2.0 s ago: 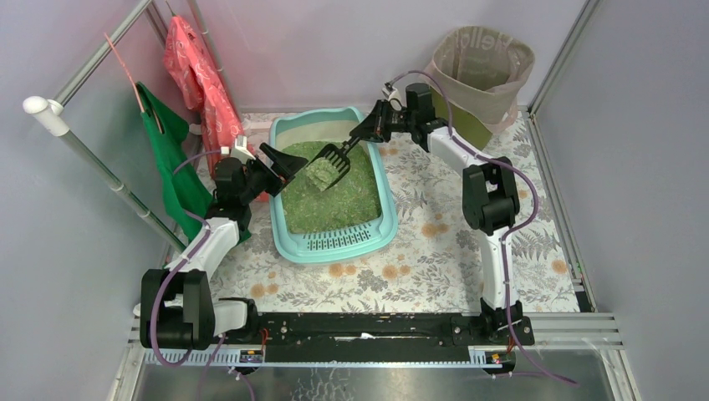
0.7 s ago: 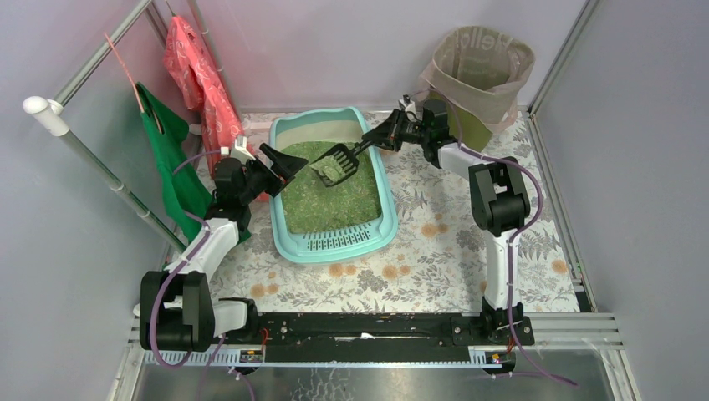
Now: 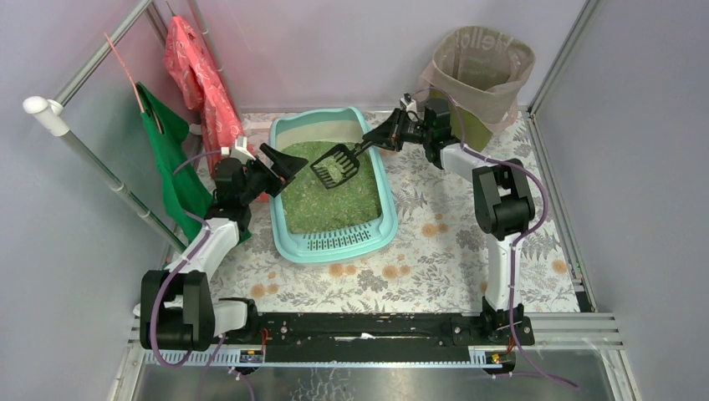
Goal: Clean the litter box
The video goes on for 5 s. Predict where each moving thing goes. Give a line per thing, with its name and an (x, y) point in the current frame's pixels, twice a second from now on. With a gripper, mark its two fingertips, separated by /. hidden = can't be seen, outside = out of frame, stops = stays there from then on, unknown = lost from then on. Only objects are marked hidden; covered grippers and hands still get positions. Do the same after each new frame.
black slotted litter scoop: (342, 162) (343, 160) (343, 160) (342, 160) (340, 159) (340, 157) (338, 156) (332, 138) (323, 125) (368, 85) (427, 54)
green litter clump: (333, 170) (335, 169) (336, 170) (331, 168) (326, 164) (325, 162) (324, 161) (317, 143) (307, 130) (351, 88) (408, 54)
robot's right gripper: (363, 138)/(364, 140) (363, 134)/(364, 136) (363, 134)/(364, 136) (360, 137)/(361, 139) (361, 135)/(361, 137) (364, 138)/(364, 140) (358, 136)/(359, 138) (353, 111)/(353, 113) (340, 102)/(341, 105) (400, 59)/(400, 62) (463, 35)/(462, 37)

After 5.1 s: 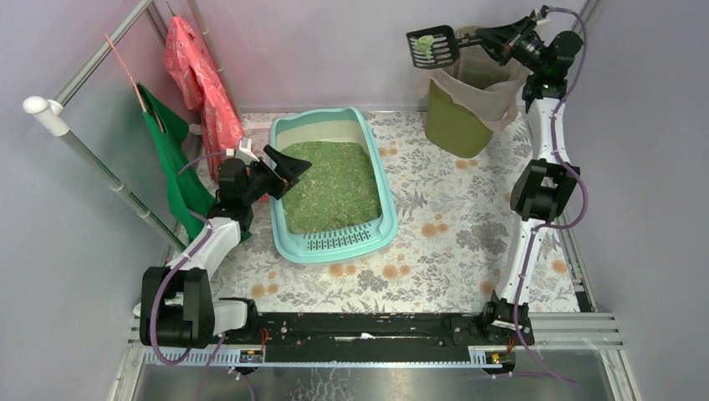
black slotted litter scoop: (443, 45) (489, 39) (483, 51) (478, 59) (463, 73) (468, 66) (487, 49) (480, 37) (397, 80) (348, 139) (341, 170)
green litter clump: (423, 45) (471, 37) (466, 50) (463, 54) hidden hidden hidden hidden hidden hidden hidden
robot's right gripper: (475, 32)/(474, 35) (521, 32)/(519, 35) (515, 42)/(515, 44) (506, 45)/(506, 46) (475, 62)/(477, 62) (476, 53)/(480, 52) (497, 29)/(501, 29) (518, 26)/(520, 27) (433, 54)/(434, 55) (364, 131)/(365, 131) (341, 160)/(348, 160)

